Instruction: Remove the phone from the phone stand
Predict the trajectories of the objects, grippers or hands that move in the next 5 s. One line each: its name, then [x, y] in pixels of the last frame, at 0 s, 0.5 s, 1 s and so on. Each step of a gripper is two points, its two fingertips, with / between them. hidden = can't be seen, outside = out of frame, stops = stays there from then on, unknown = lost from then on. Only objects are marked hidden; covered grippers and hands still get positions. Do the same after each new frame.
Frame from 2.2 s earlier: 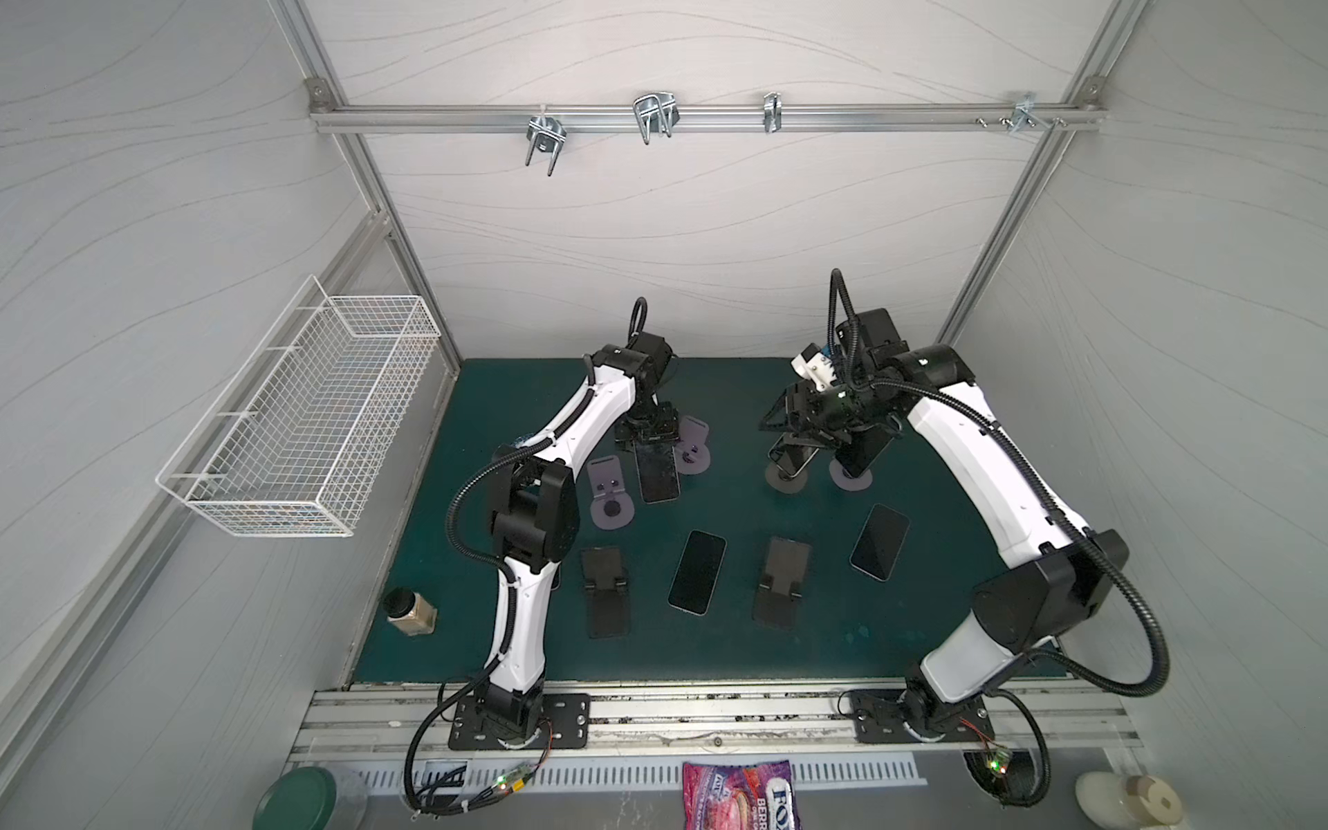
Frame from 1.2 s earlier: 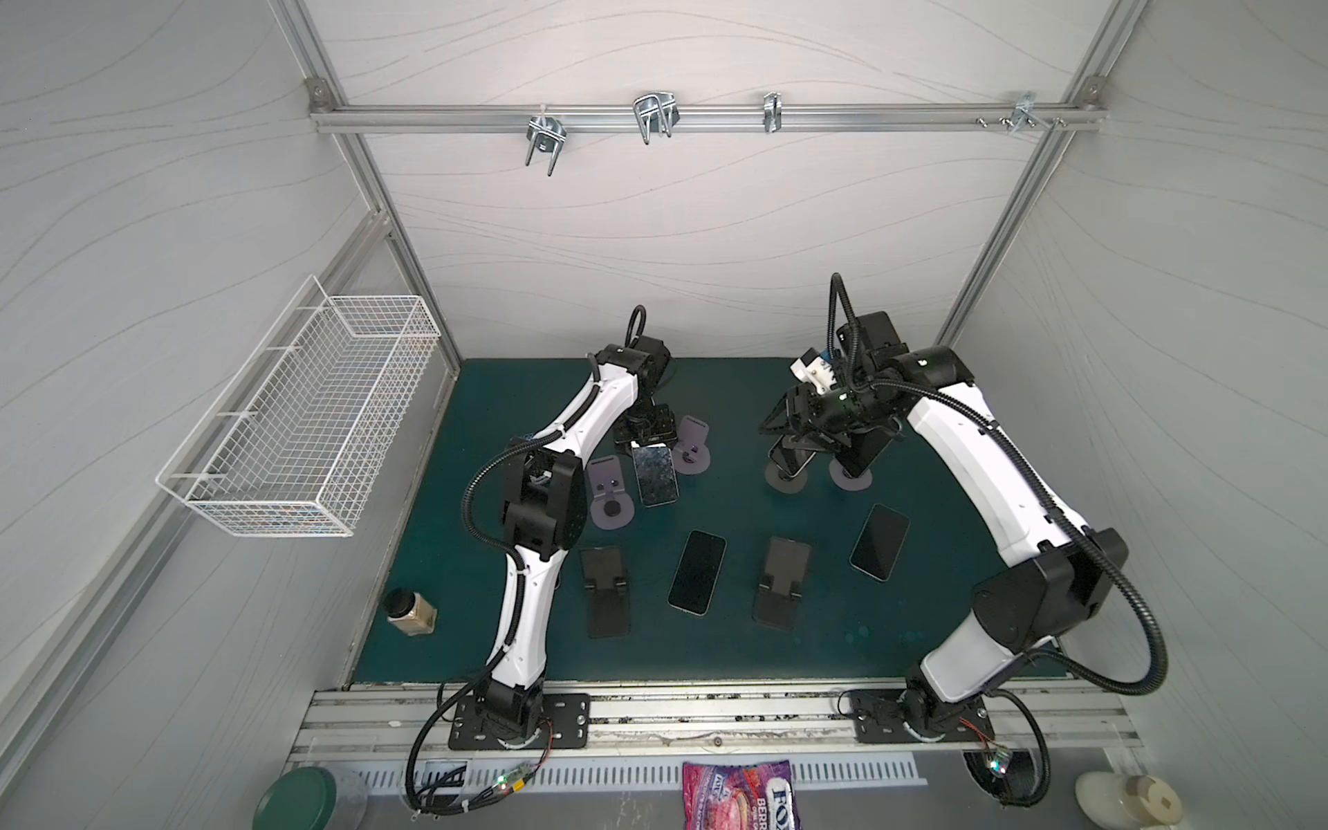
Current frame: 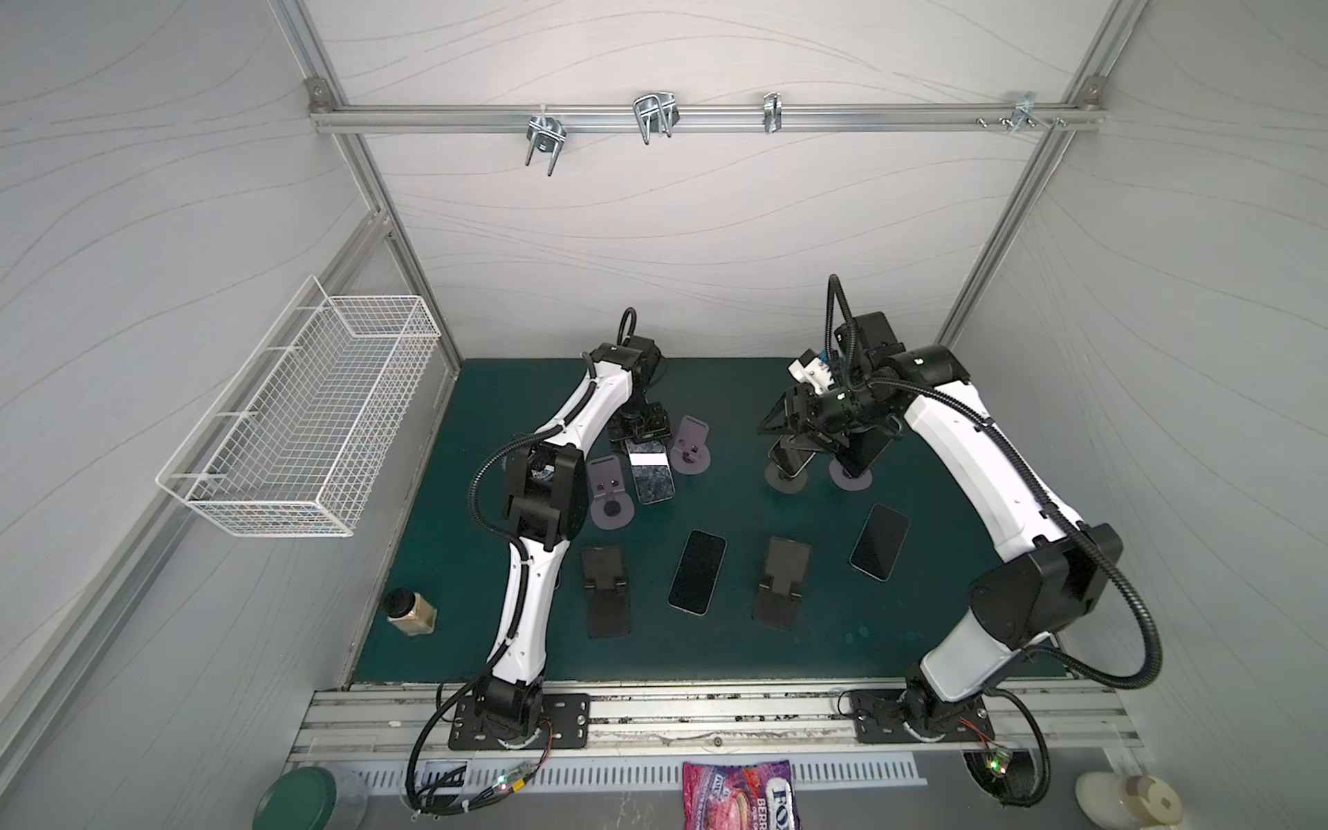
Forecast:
left gripper: [625, 446]/[670, 440] [624, 446]/[669, 440] [623, 446]/[668, 440] [618, 446]/[662, 438] [620, 448]/[664, 440] [625, 452]/[666, 444] [625, 456]/[666, 448] [619, 455]/[669, 444] [611, 441]/[665, 430] [606, 403]/[658, 390] [635, 425]/[682, 411]
right gripper: [759, 430]/[789, 446] [760, 429]/[790, 445] [761, 428]/[790, 444] [764, 425]/[793, 442] [764, 421]/[793, 438] [764, 421]/[793, 438] [764, 421]/[793, 438] [767, 418]/[796, 435] [773, 412]/[802, 429] [780, 409]/[809, 427] [791, 412]/[820, 431]

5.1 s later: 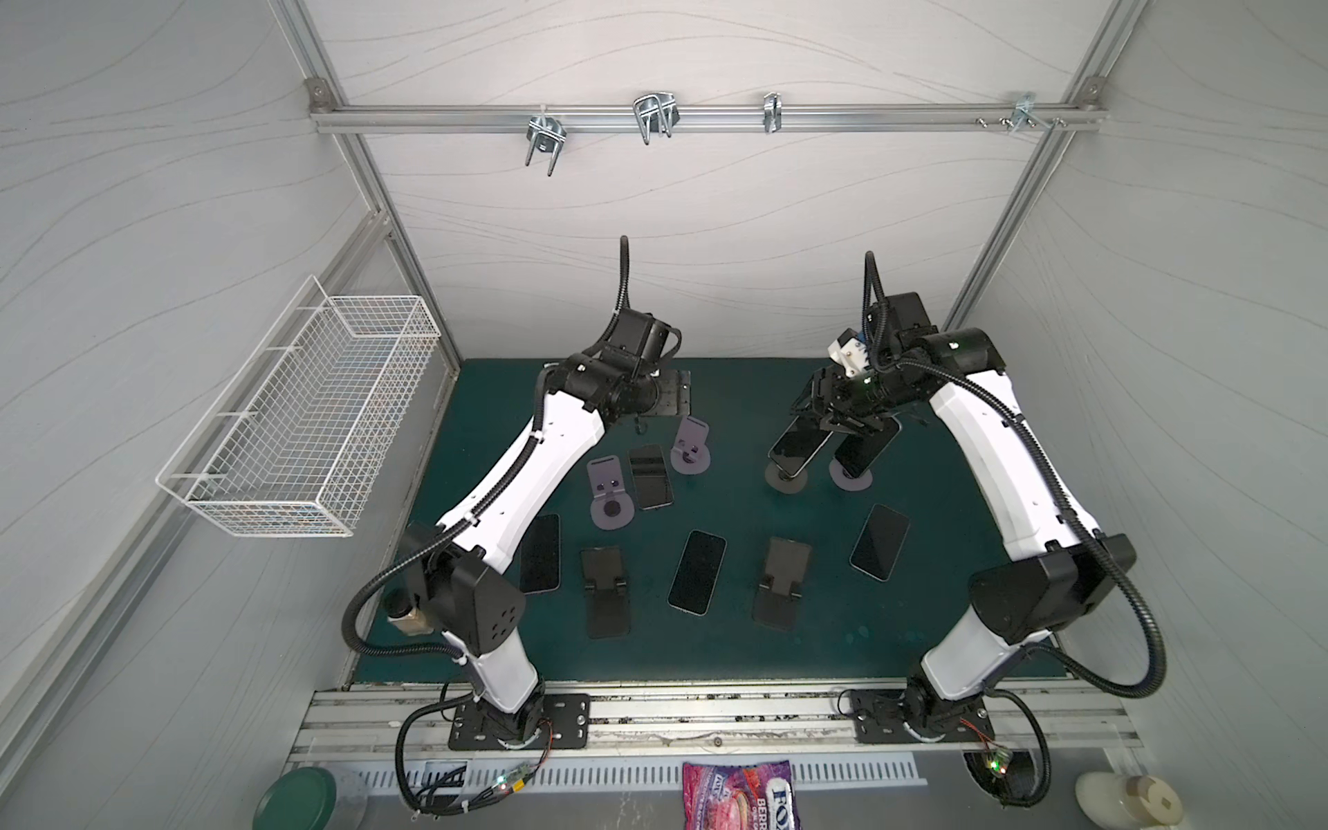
left gripper: [641, 430]/[687, 415] [659, 455]/[701, 433] [677, 481]/[714, 451] [695, 506]/[728, 469] [712, 486]/[745, 448] [726, 473]/[755, 436] [735, 478]/[760, 443] stops
right gripper: [793, 413]/[822, 432] [815, 411]/[853, 437] [838, 409]/[884, 443] [861, 407]/[915, 448] [865, 378]/[927, 434] [851, 400]/[913, 450] [830, 400]/[876, 456] [815, 405]/[857, 459] [804, 413]/[850, 460] [793, 420]/[844, 460] [786, 421]/[840, 458]

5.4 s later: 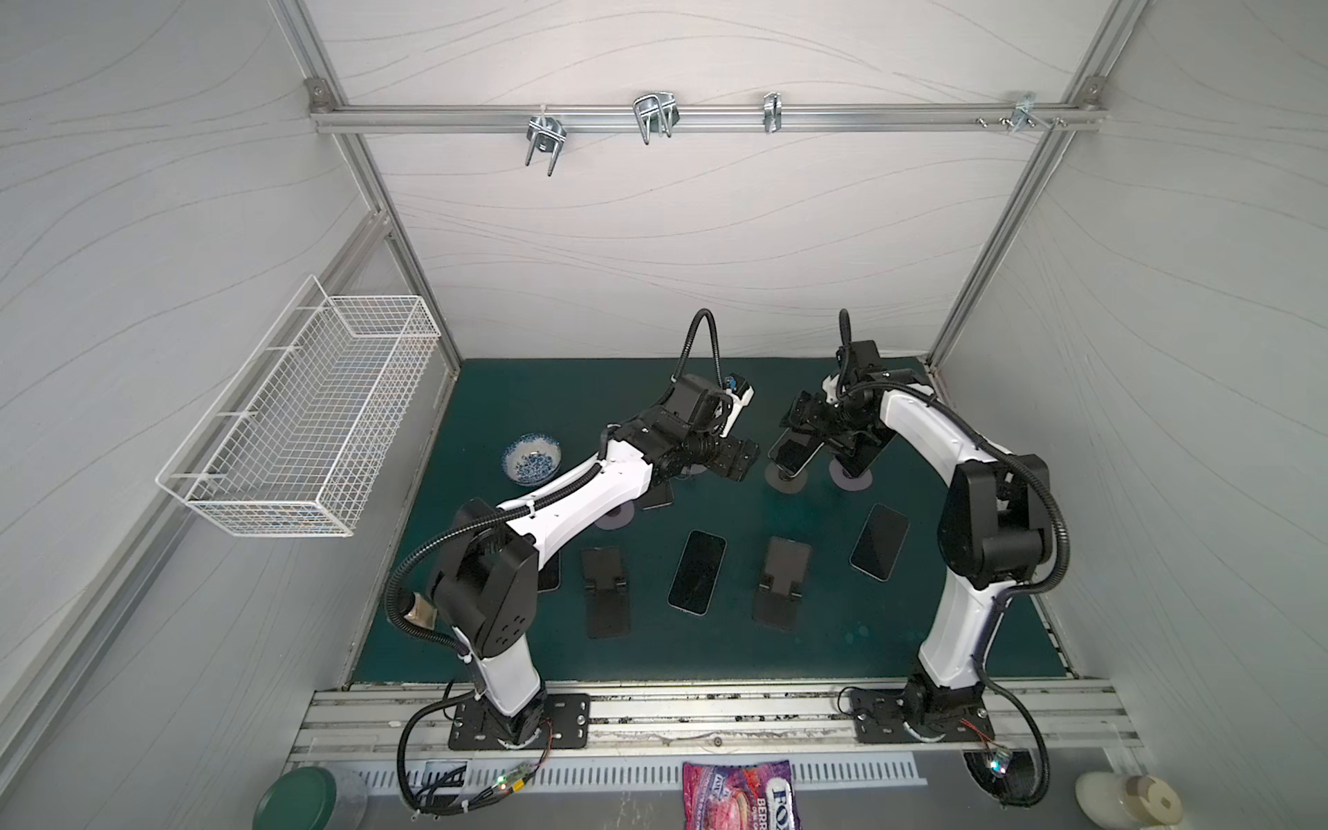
left gripper: [741, 481]/[761, 450] [736, 478]/[758, 445] [741, 474]/[762, 441] [759, 464]/[778, 431] [776, 471]/[796, 439] [793, 476]/[814, 443] [803, 464]/[827, 430] [801, 461]/[830, 426] [799, 463]/[829, 430] stops
right gripper: [782, 421]/[836, 454] [779, 418]/[834, 449] [783, 415]/[837, 447] [795, 409]/[847, 447] [819, 401]/[872, 450] [842, 413]/[908, 467] [838, 448]/[915, 500] stops

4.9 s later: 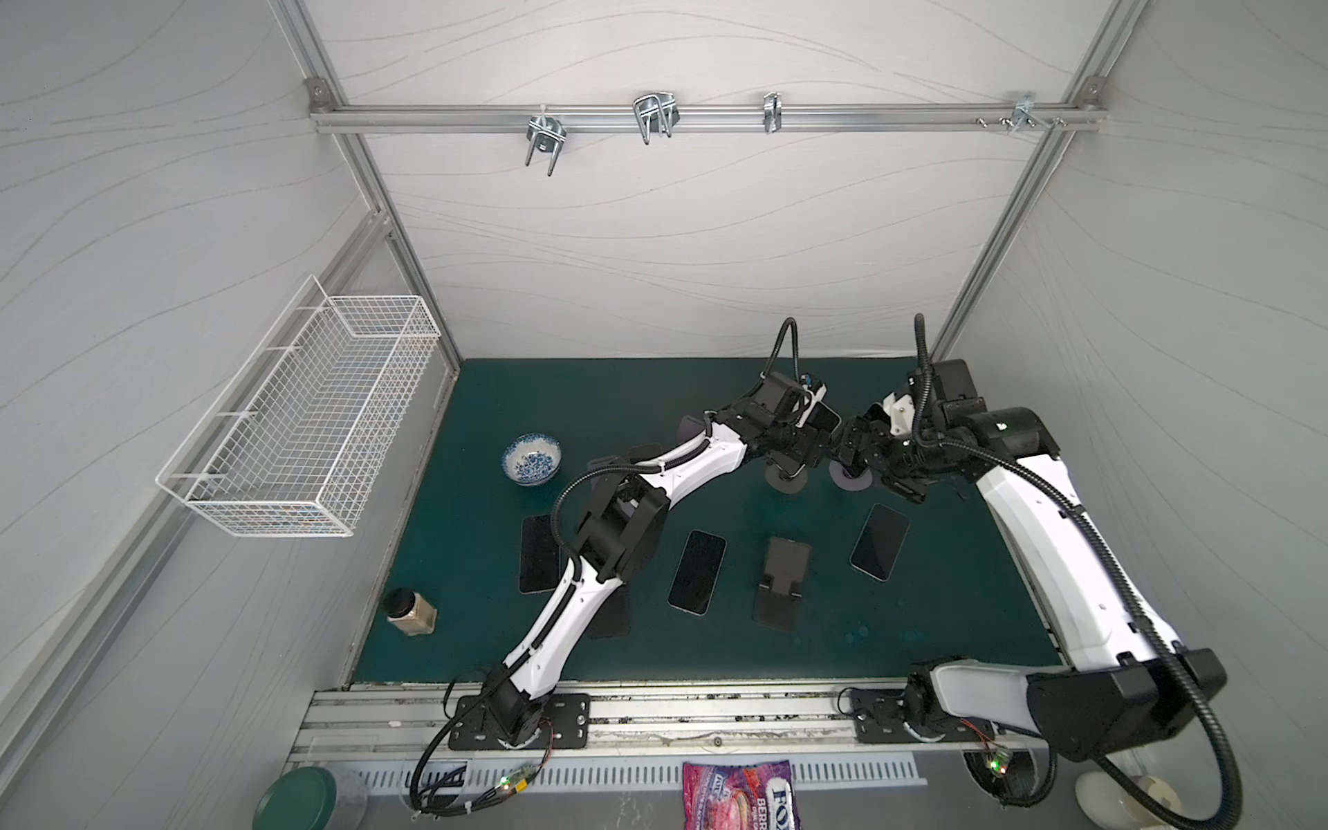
black phone with silver edge: [805, 438] [807, 438] [807, 440] [807, 440] [808, 433] [810, 419] [801, 396] [758, 447] [737, 477] stops
left gripper: [797, 467]/[828, 438] [797, 467]/[828, 438] [795, 467]/[824, 438] [795, 465]/[824, 438] [797, 458]/[826, 431] [800, 444]/[828, 417] [790, 423]/[817, 396] [740, 447]/[776, 451] [716, 466]/[756, 482] stops
right gripper: [836, 448]/[913, 500] [836, 448]/[913, 500] [834, 448]/[913, 500] [832, 444]/[913, 496] [833, 436]/[910, 489] [839, 417]/[911, 475] [836, 396]/[913, 454] [827, 405]/[901, 460] [816, 413]/[889, 464] stops

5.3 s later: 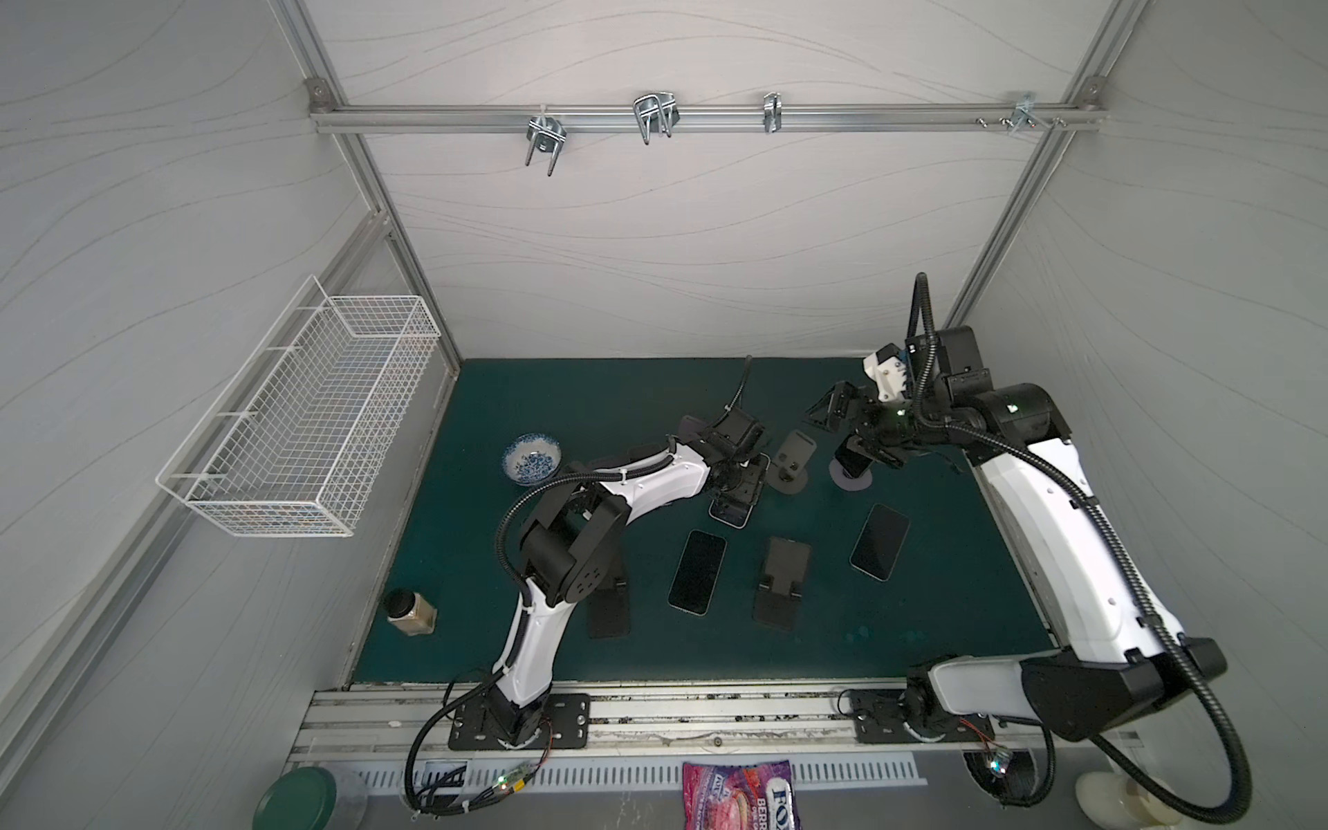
left gripper: [718, 477]/[759, 490] [716, 481]/[755, 494] [713, 481]/[754, 494] [710, 481]/[753, 494] [707, 479]/[754, 491] [706, 473]/[754, 485] [706, 467]/[755, 478] [709, 463]/[756, 473] [714, 456]/[758, 466] [718, 445]/[759, 455] [720, 440]/[759, 448]
right gripper: [809, 417]/[884, 463] [803, 423]/[876, 469] [806, 410]/[879, 457] [801, 402]/[875, 450] [800, 398]/[873, 446] [802, 397]/[876, 446] [804, 397]/[879, 446] [806, 393]/[881, 444] [807, 389]/[882, 441] [806, 388]/[880, 439] [799, 388]/[871, 436]

